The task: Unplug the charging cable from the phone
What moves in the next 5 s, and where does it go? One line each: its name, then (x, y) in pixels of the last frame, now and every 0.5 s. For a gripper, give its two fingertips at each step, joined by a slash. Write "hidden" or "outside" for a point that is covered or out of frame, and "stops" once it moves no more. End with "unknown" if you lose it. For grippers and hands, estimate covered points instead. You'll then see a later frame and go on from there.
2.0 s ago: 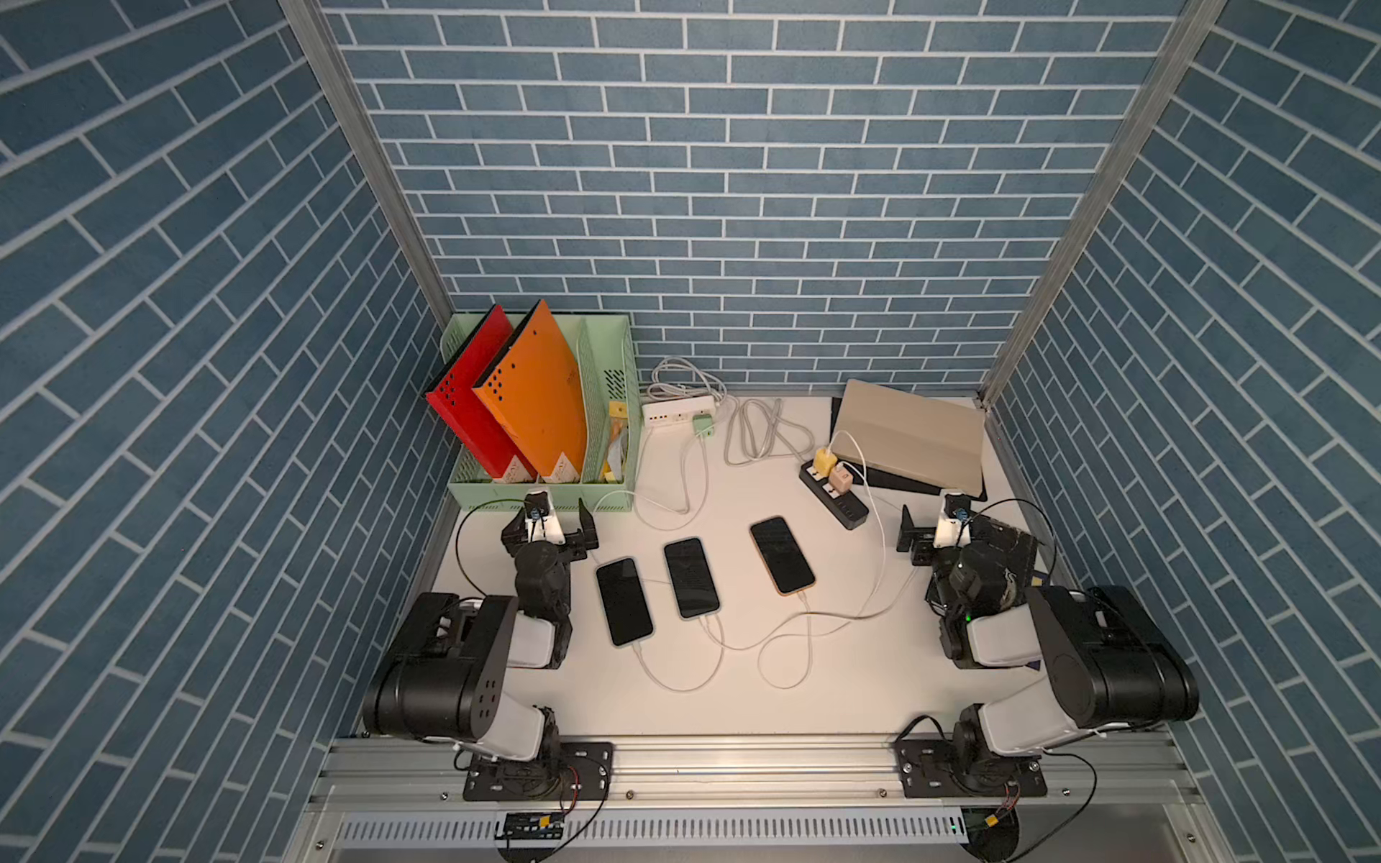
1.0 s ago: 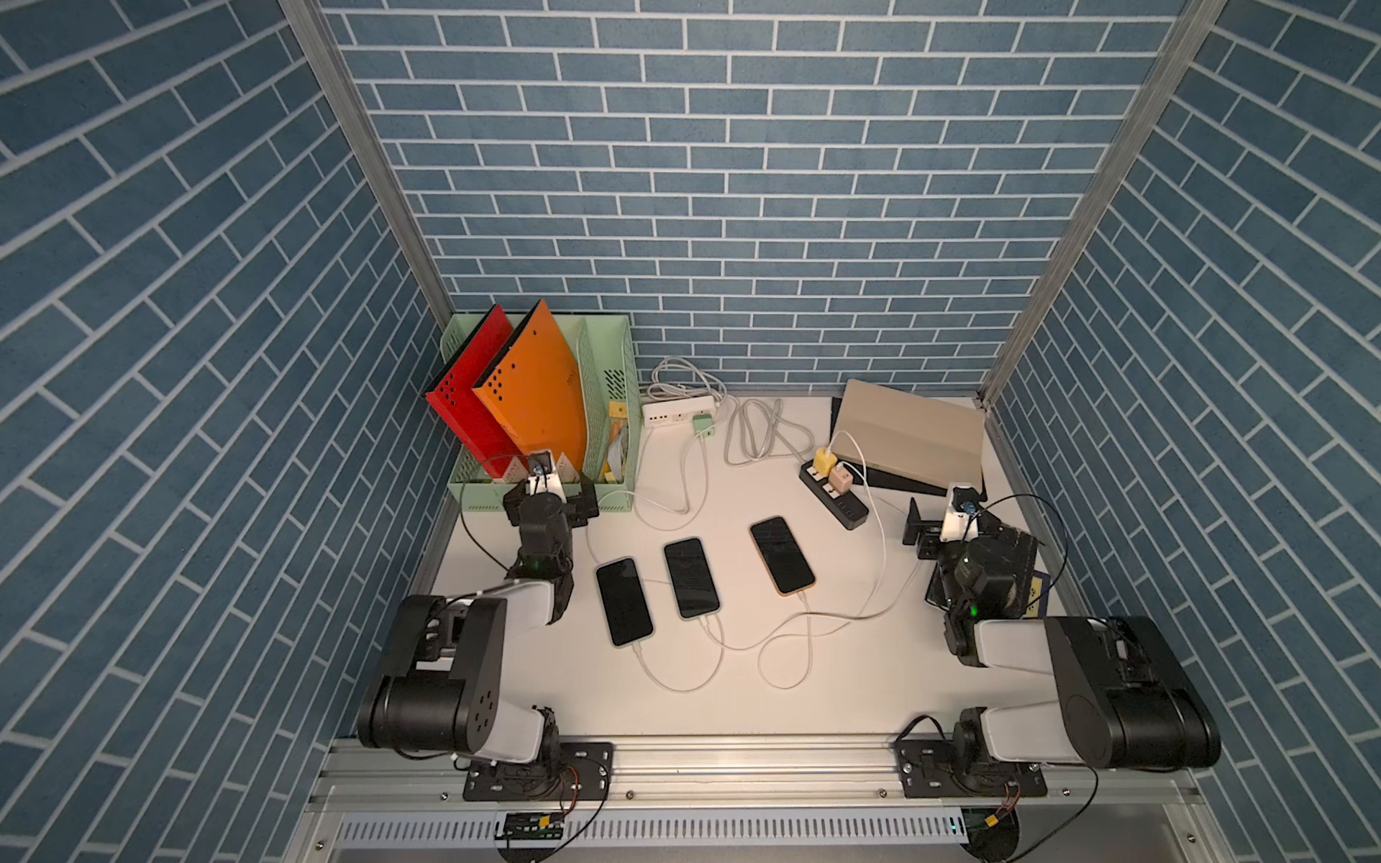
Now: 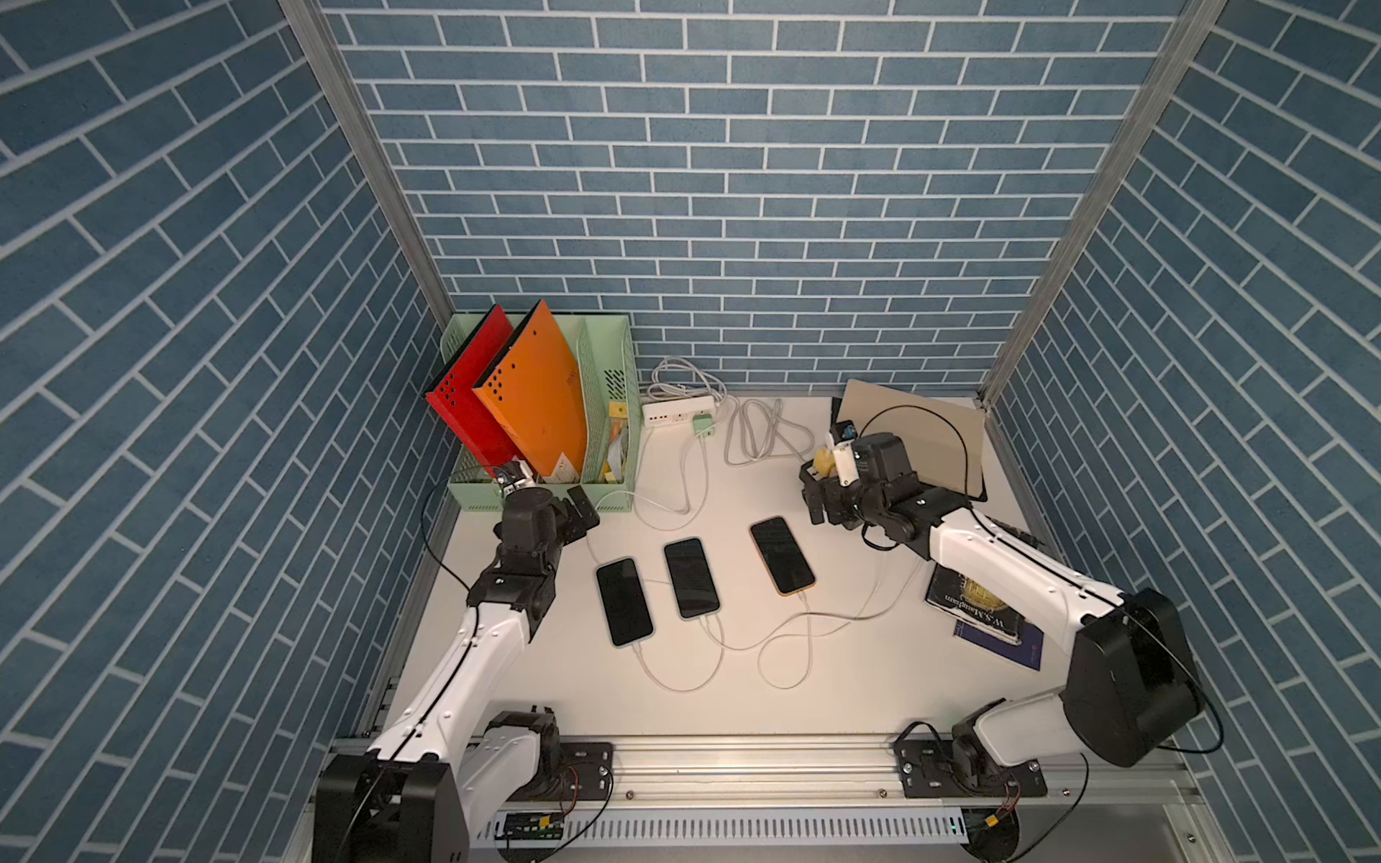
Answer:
phone in orange case: (783, 554) (783, 554) (783, 554) (781, 542) (777, 516) (758, 502) (752, 511) (748, 516) (747, 517) (747, 510) (745, 493)
robot's left gripper: (531, 513)/(582, 490) (539, 524)/(590, 502) (545, 530)/(595, 508) (546, 535)/(595, 510) (568, 489)/(615, 471) (634, 471)/(662, 457) (715, 480)/(739, 475) (738, 483)/(759, 483) (745, 492)/(760, 489) (749, 490)/(766, 490) (741, 462)/(760, 462)
robot's right gripper: (803, 494)/(852, 480) (761, 543)/(807, 527) (762, 564)/(807, 546) (765, 565)/(800, 551) (759, 524)/(792, 517) (750, 494)/(758, 502) (748, 509)/(743, 519) (751, 512)/(740, 518) (748, 519)/(737, 523) (754, 525)/(744, 523) (763, 557)/(766, 542)

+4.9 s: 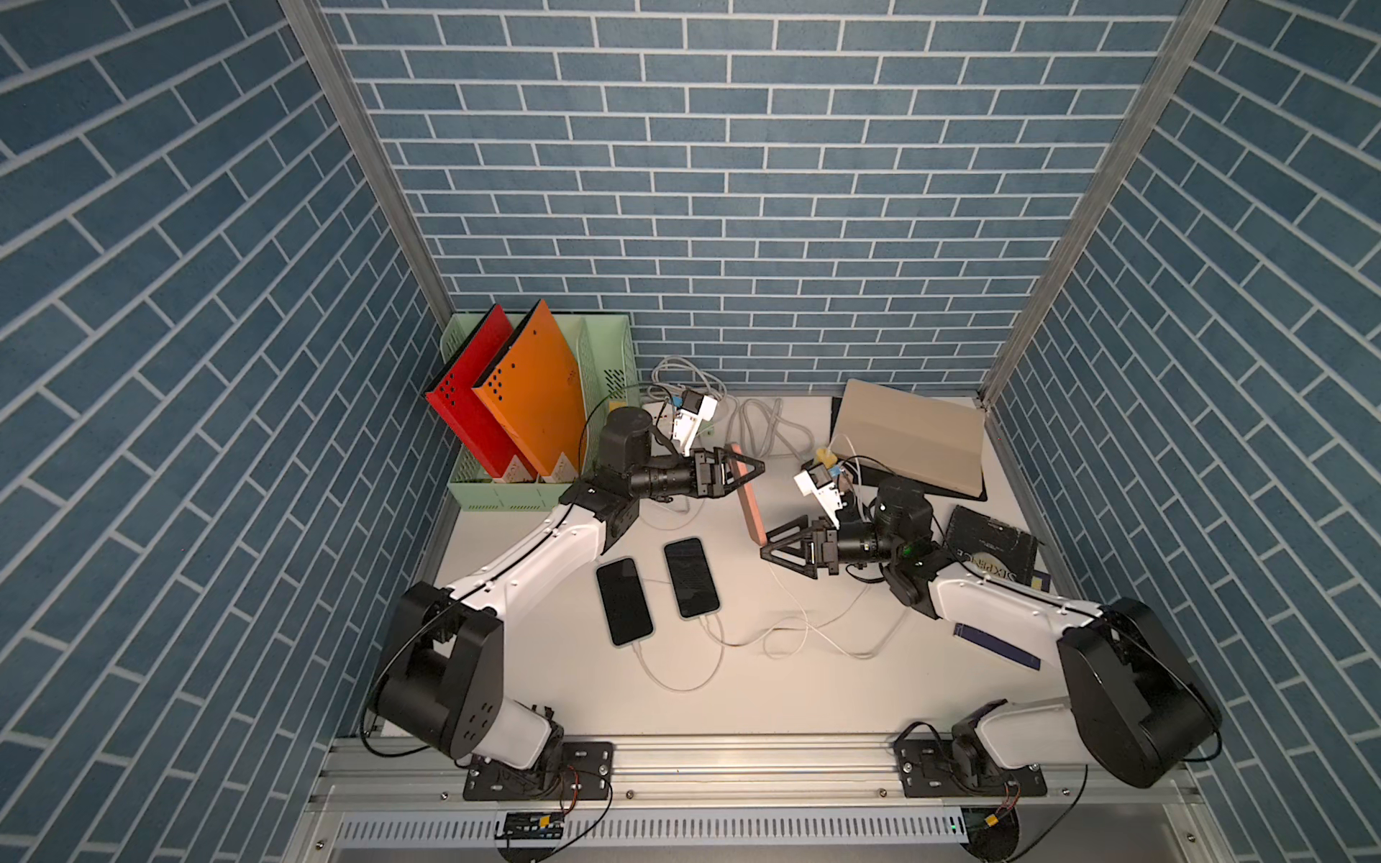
phone in orange case: (747, 494) (742, 492) (742, 492) (738, 493) (728, 481) (722, 474) (719, 480) (725, 495) (731, 504) stops
robot's left gripper: (744, 466)/(762, 466) (738, 465)/(757, 463) (736, 465)/(756, 463) (726, 468)/(747, 463) (710, 451)/(732, 446) (709, 449)/(731, 445) (709, 454)/(731, 454) (724, 462)/(742, 472) (731, 469)/(748, 482) (731, 472)/(749, 484) (704, 460)/(738, 474)
robot's right gripper: (761, 552)/(760, 540) (763, 566)/(769, 553) (758, 572)/(759, 572) (760, 570)/(761, 569) (763, 578)/(763, 577) (764, 554)/(784, 543) (757, 522)/(772, 511) (743, 522)/(743, 505) (731, 528)/(726, 509) stops

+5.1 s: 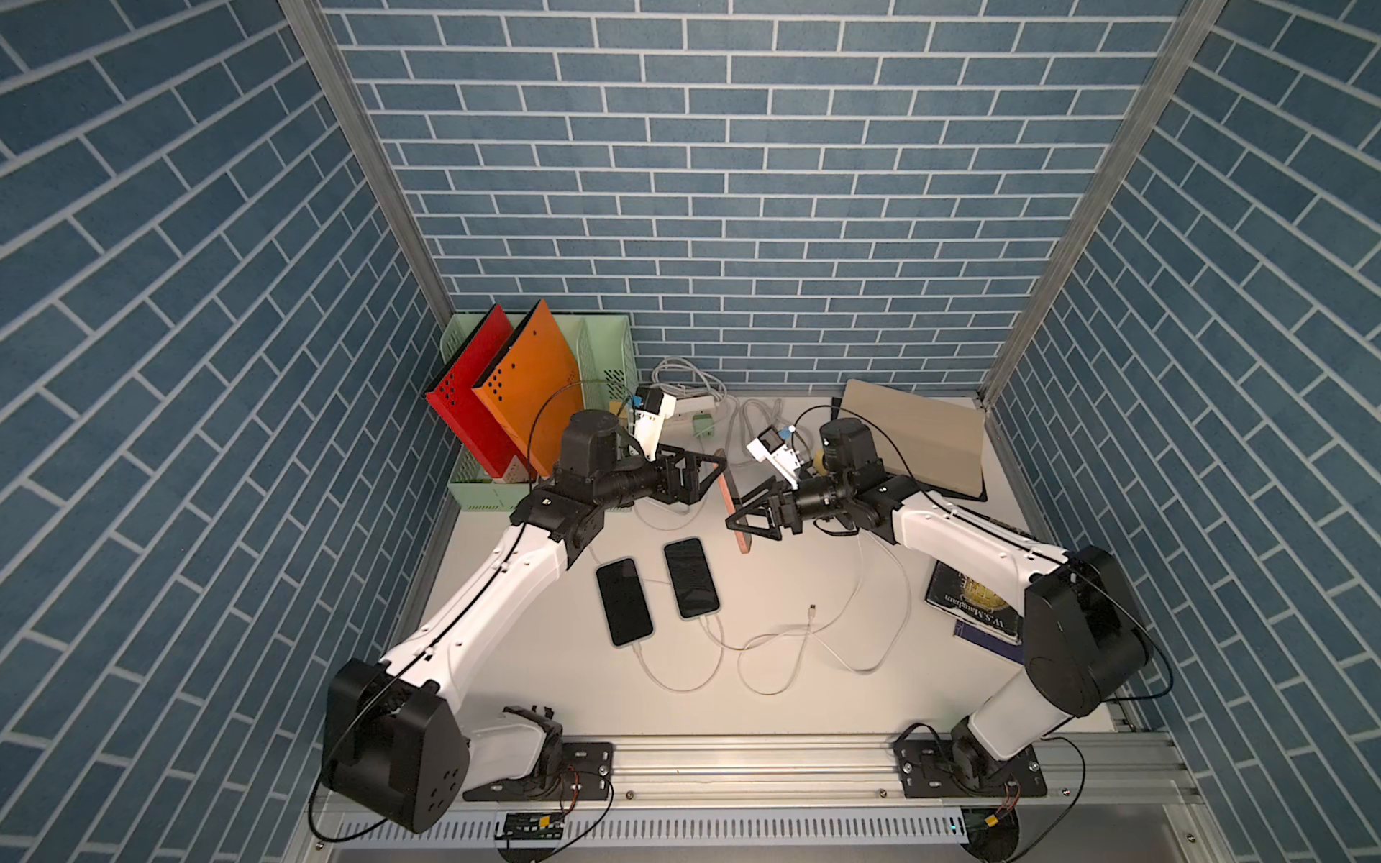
phone in orange case: (734, 503) (764, 507) (785, 529) stops
robot's left gripper: (685, 452)/(724, 463) (627, 478)/(677, 470) (604, 488)/(654, 470) (595, 492)/(645, 472) (573, 489)/(625, 468) (570, 492)/(622, 470) (566, 497)/(618, 474) stops
robot's right gripper: (728, 522)/(734, 507) (746, 521)/(777, 514) (772, 550)/(808, 539) (769, 550)/(811, 536) (727, 549)/(773, 534) (664, 539)/(713, 524) (657, 556)/(704, 540) (660, 553)/(700, 539) (661, 553)/(708, 536) (664, 563)/(711, 545) (667, 565)/(705, 551)

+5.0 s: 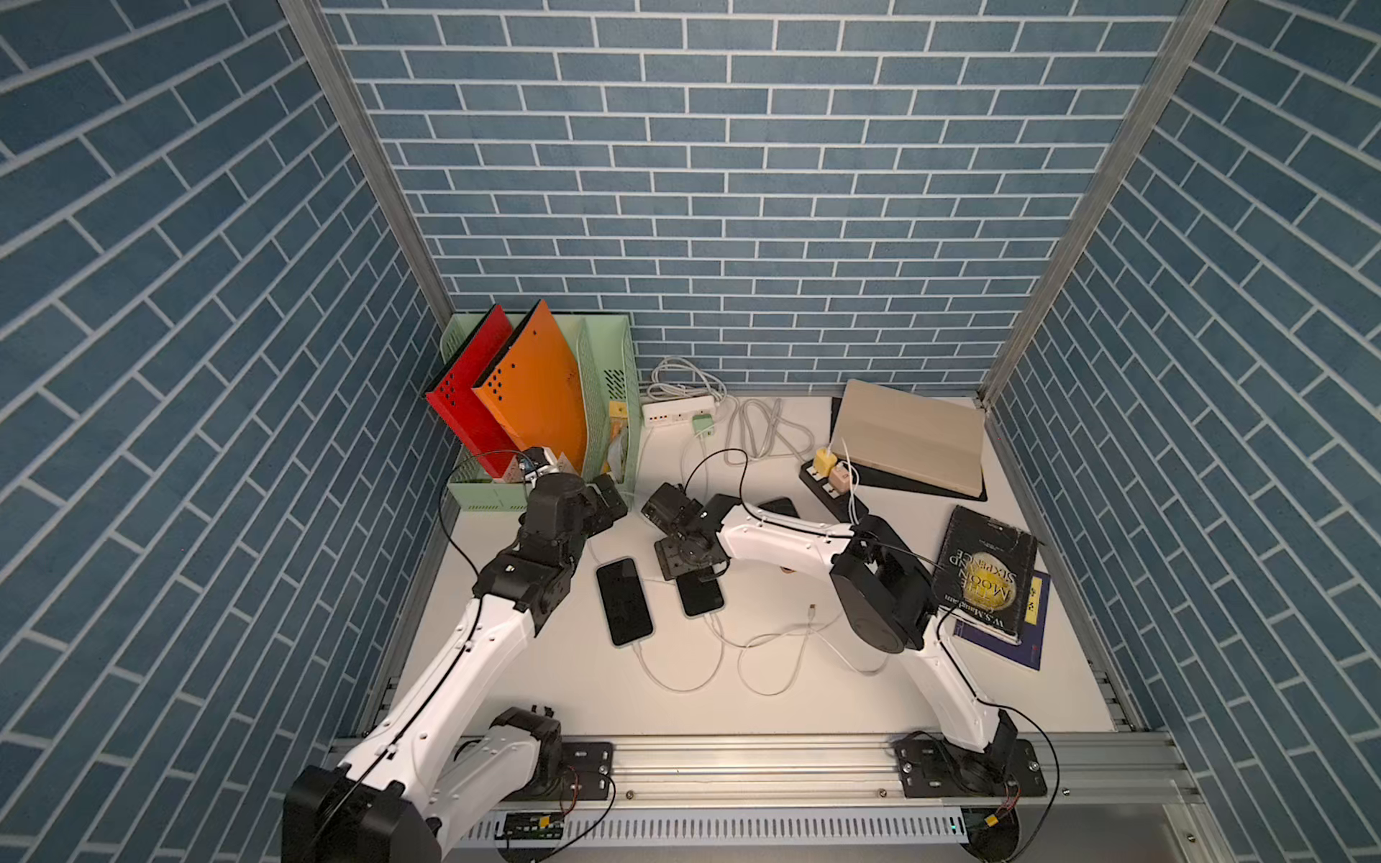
phone in pale green case: (695, 574) (712, 547) (724, 508) (731, 501) (738, 497) (744, 492) (741, 490) (738, 492) (738, 492) (701, 464) (682, 454)
white charging cable: (850, 615) (856, 605) (860, 589) (866, 584) (868, 582) (869, 581) (866, 580) (862, 580) (861, 579) (844, 567) (832, 560)
robot's left gripper: (559, 505)/(610, 480) (566, 502)/(617, 479) (616, 485)/(662, 476) (671, 484)/(703, 492) (718, 497)/(742, 516) (728, 496)/(751, 518) (740, 495)/(760, 522) (743, 491)/(763, 518) (742, 494)/(760, 515) (702, 469)/(729, 483) (673, 461)/(706, 464)
robot's right gripper: (667, 565)/(705, 551) (684, 538)/(722, 527) (702, 482)/(726, 477) (717, 475)/(718, 468) (728, 472)/(719, 460) (733, 468)/(723, 455) (729, 466)/(721, 453) (729, 467)/(718, 452) (732, 468)/(720, 450) (742, 470)/(735, 452) (736, 477)/(749, 463)

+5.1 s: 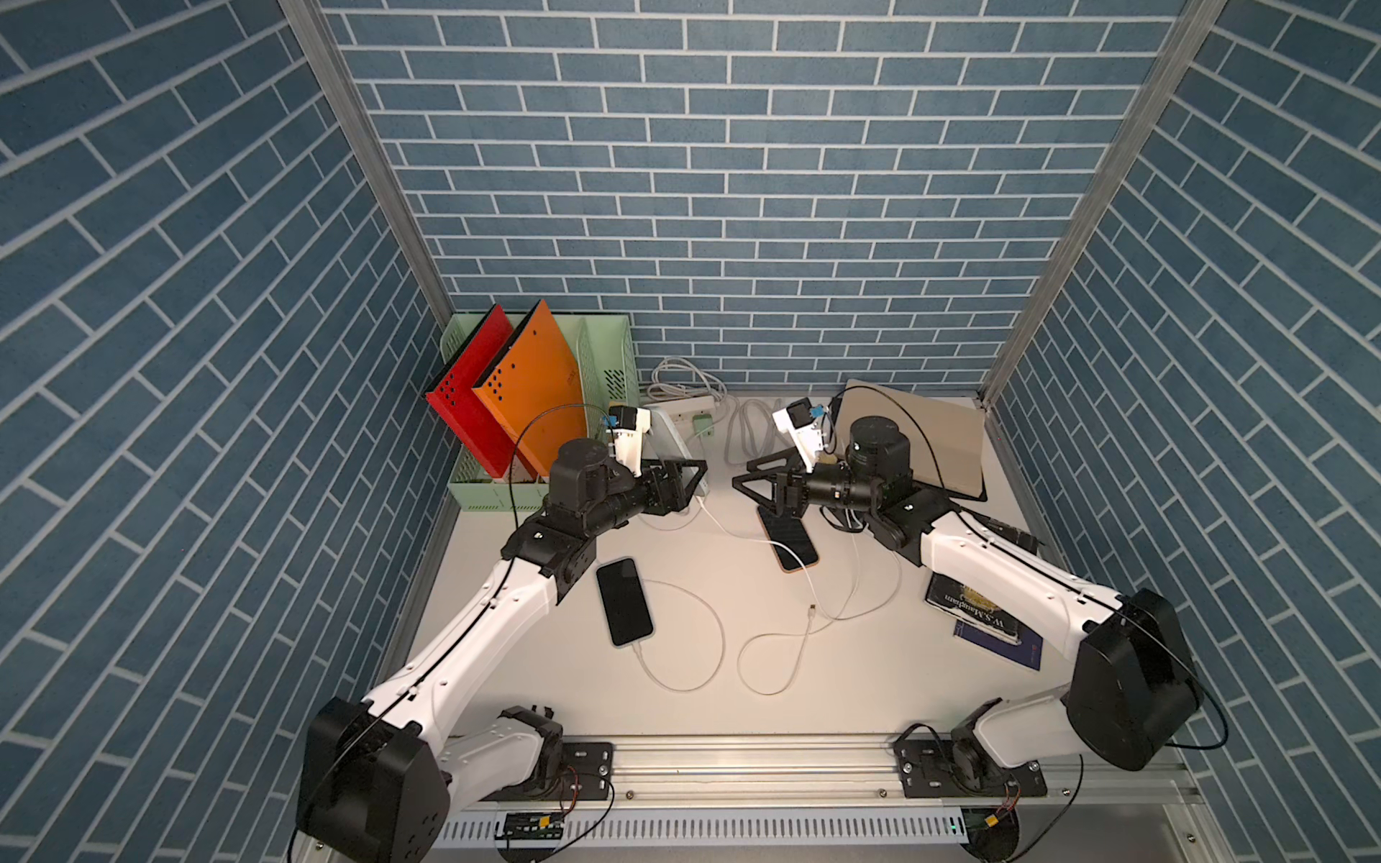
phone in pale green case: (680, 453) (680, 454) (680, 455) (679, 452) (677, 450) (678, 451) (690, 467) (696, 490) (702, 499) stops
robot's left gripper: (671, 463)/(704, 464) (671, 465)/(704, 466) (672, 464)/(705, 465) (671, 463)/(704, 464) (664, 460)/(699, 461) (669, 462)/(703, 464) (686, 474)/(715, 485) (698, 492)/(719, 514) (704, 499)/(723, 523) (711, 504)/(728, 528) (713, 506)/(730, 529)
robot's right gripper: (733, 482)/(746, 467) (708, 519)/(718, 503) (705, 530)/(711, 520) (706, 528)/(707, 526) (711, 546)/(712, 544) (707, 546)/(723, 523) (730, 494)/(741, 478) (736, 478)/(726, 463) (715, 493)/(697, 474) (705, 494)/(688, 478) (703, 494)/(688, 479)

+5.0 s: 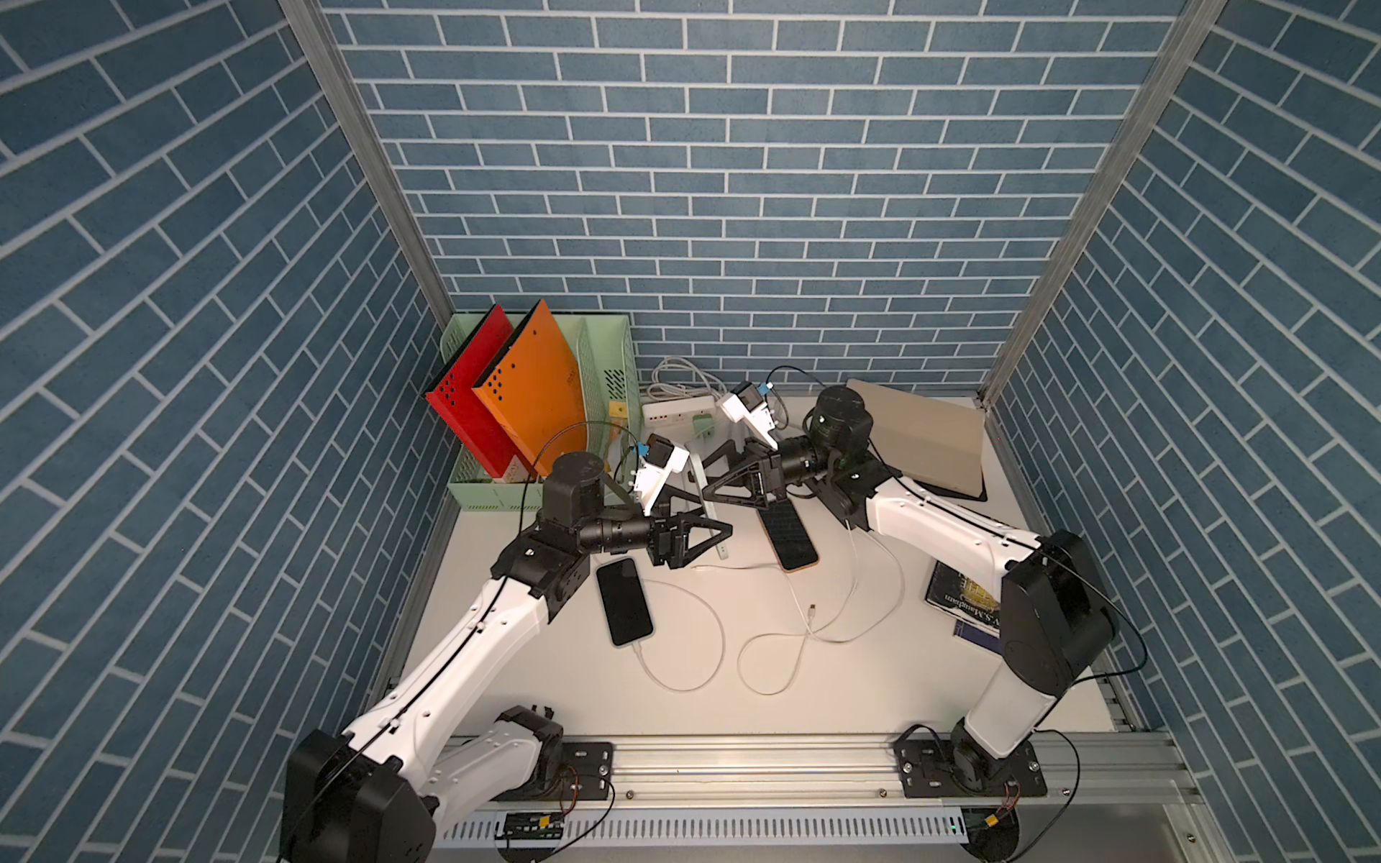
phone in pale green case: (710, 505) (708, 503) (714, 488) (726, 513) (732, 550) stops
robot's left gripper: (713, 506)/(730, 529) (699, 495)/(729, 523) (630, 472)/(680, 478) (585, 486)/(638, 468) (574, 498)/(628, 475) (572, 517)/(623, 489) (581, 576)/(631, 546) (595, 607)/(647, 585) stops
robot's right gripper: (703, 494)/(688, 479) (703, 487)/(691, 472) (699, 475)/(713, 470) (702, 511)/(737, 508) (708, 543)/(744, 532) (706, 546)/(744, 535) (703, 519)/(749, 508) (709, 512)/(755, 503) stops

